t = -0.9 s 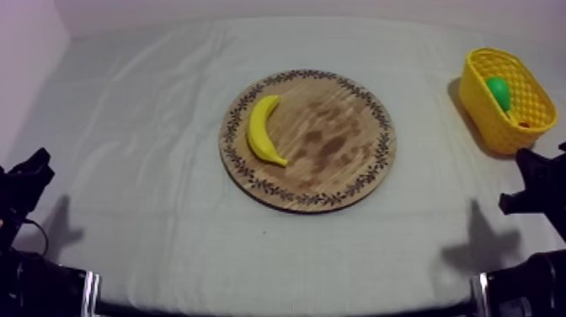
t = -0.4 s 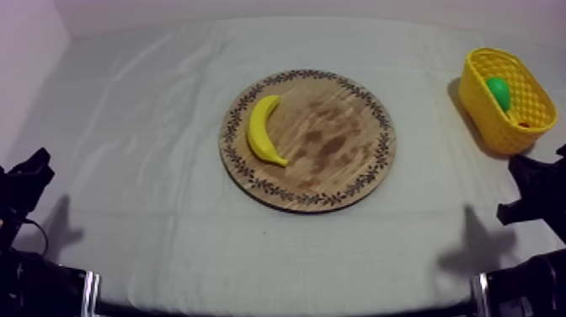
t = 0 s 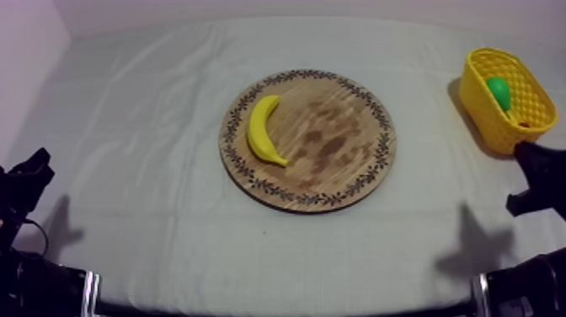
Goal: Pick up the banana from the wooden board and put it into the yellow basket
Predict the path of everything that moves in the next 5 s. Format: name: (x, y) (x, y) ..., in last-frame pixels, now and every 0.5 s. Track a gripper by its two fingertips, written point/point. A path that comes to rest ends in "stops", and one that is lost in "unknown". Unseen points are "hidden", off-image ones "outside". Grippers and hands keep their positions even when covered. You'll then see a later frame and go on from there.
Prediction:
robot's right gripper: (524, 159)/(529, 157) (550, 52)/(557, 49) outside outside (291, 68)/(315, 58) (263, 105)/(324, 71) (259, 111)/(318, 76) (250, 137)/(302, 105) (246, 142)/(294, 112) (240, 130)/(286, 103) (250, 128)/(278, 110)

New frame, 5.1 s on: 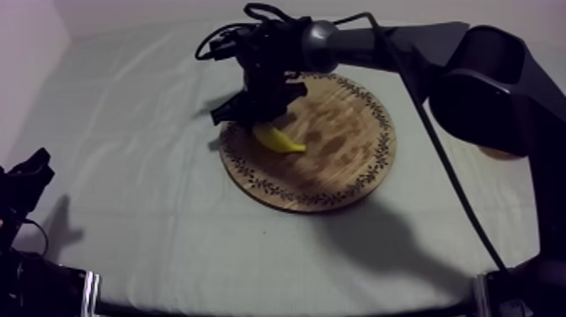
yellow banana: (270, 125) (341, 101) (413, 77) (493, 56) (512, 68) (508, 87) (502, 97) (502, 104) stops
robot's right gripper: (254, 127)/(276, 112) (270, 109)/(290, 96) (378, 70)/(401, 60) (477, 57)/(498, 52) (504, 56)/(524, 54) (496, 89)/(515, 87) (500, 85)/(521, 85) (536, 90)/(537, 90) (536, 121)/(536, 121) (529, 158)/(529, 158) (525, 165)/(526, 165)

